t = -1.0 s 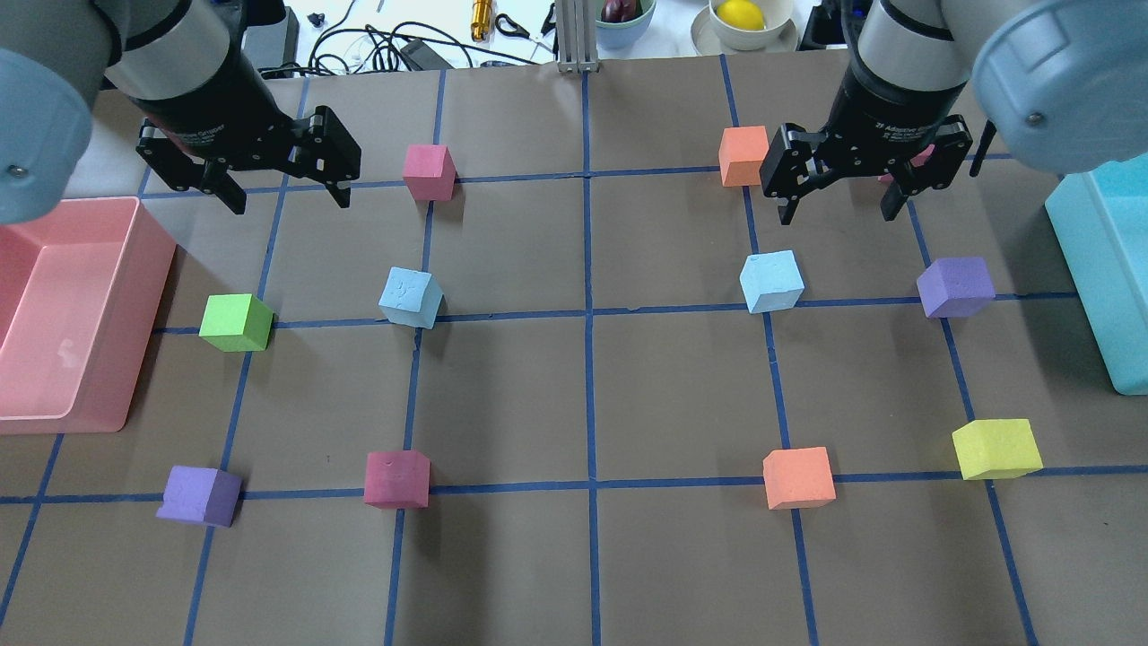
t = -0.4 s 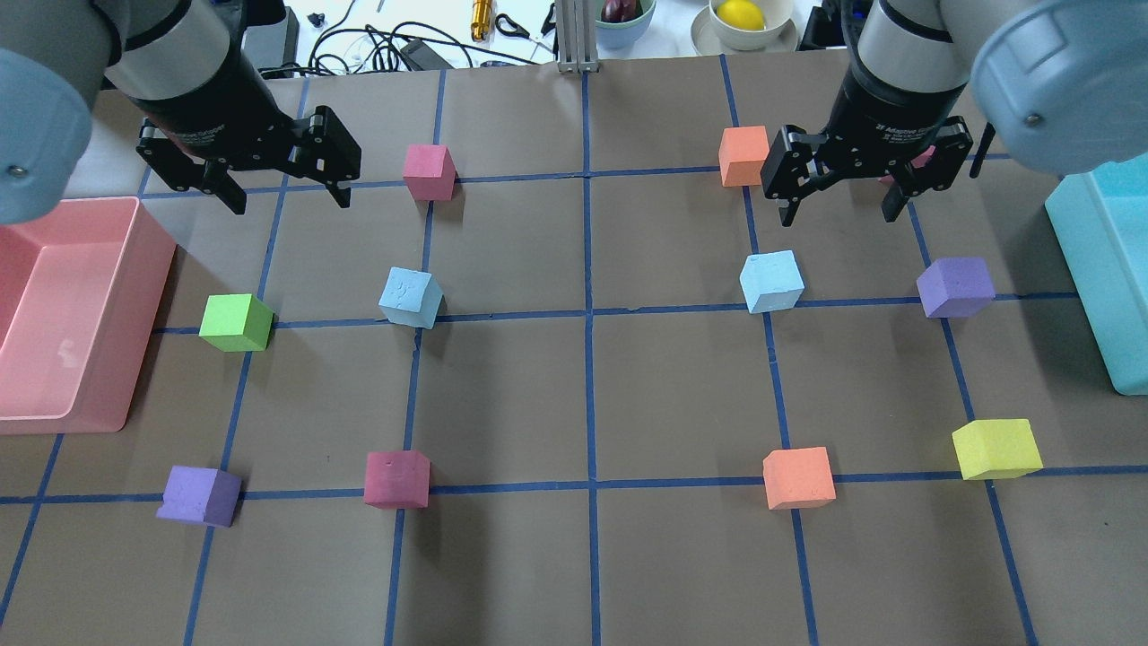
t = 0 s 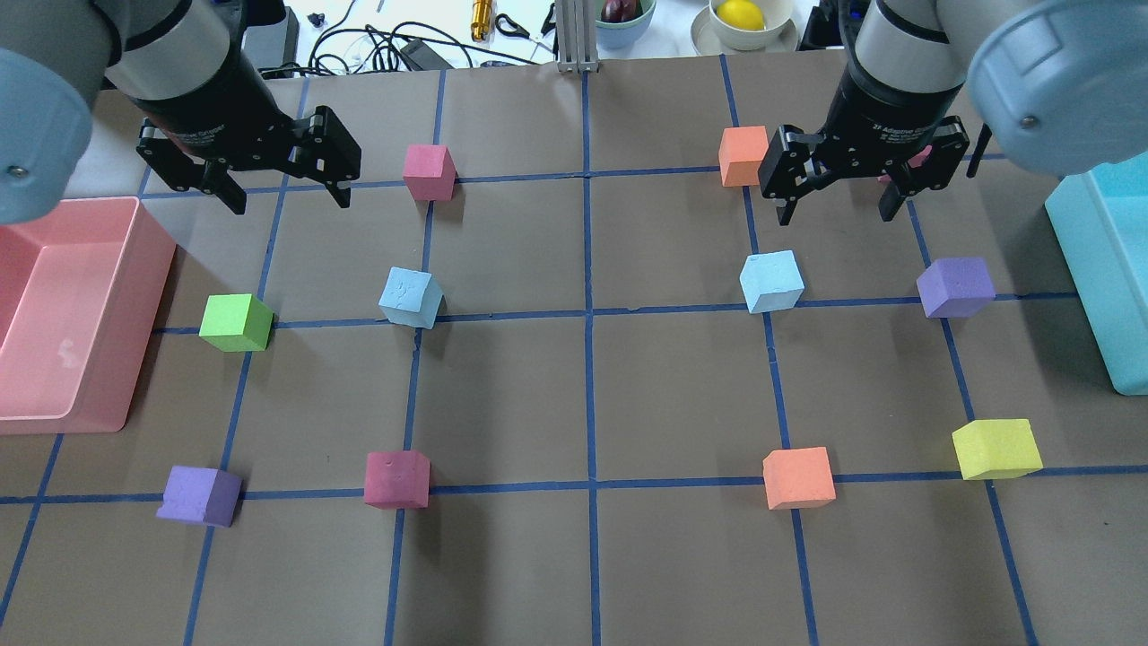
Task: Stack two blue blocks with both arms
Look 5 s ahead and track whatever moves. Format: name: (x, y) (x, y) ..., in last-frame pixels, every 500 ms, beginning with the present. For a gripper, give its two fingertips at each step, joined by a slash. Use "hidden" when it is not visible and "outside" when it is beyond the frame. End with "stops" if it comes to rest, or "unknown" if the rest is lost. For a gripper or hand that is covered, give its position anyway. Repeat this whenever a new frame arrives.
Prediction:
light blue block: (771, 282) (771, 282) (771, 282) (771, 282) (771, 282) (771, 282) (771, 282) (711, 256) (647, 228) (596, 221) (590, 231)
light blue block: (411, 298) (411, 298) (411, 298) (411, 298) (411, 298) (411, 298) (411, 298) (411, 298) (411, 298) (412, 298) (404, 265)
robot's left gripper: (249, 207)/(344, 201) (250, 207)/(345, 201) (250, 207)/(345, 201) (267, 220)/(359, 215) (296, 231)/(380, 234) (321, 203)/(397, 210) (351, 230)/(419, 236) (369, 268)/(431, 273) (379, 299)/(438, 303) (391, 304)/(432, 307) (385, 272)/(420, 274)
robot's right gripper: (784, 219)/(878, 215) (779, 229)/(869, 224) (770, 228)/(847, 224) (751, 248)/(818, 239) (744, 264)/(807, 256) (742, 278)/(802, 270) (750, 283)/(788, 278) (725, 222)/(765, 220) (632, 200)/(669, 204) (581, 216)/(616, 221) (574, 228)/(609, 233)

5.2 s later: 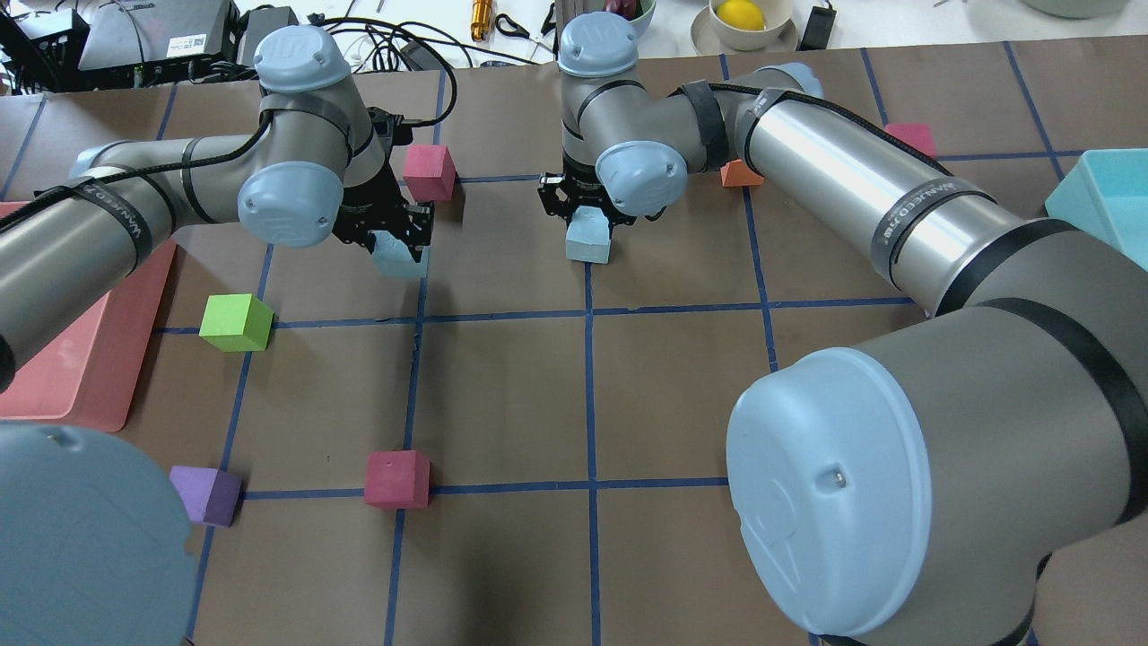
light blue block: (400, 249) (398, 227) (409, 220) (475, 192) (548, 194) (585, 208) stops
robot's left gripper: (381, 257)/(417, 258) (380, 233)/(413, 233) (389, 227)/(422, 226) (453, 191)/(487, 189) (539, 199)/(572, 197) (570, 219)/(603, 217) (572, 224)/(604, 223) (554, 205)/(618, 202) (440, 149)/(515, 153) (298, 170)/(385, 172) (282, 177)/(372, 177)
robot's right gripper: (574, 230)/(608, 234) (564, 225)/(621, 233) (602, 188)/(666, 198) (709, 163)/(786, 170) (761, 192)/(848, 198) (784, 191)/(876, 198) (786, 200)/(879, 206) (791, 220)/(885, 227) stops

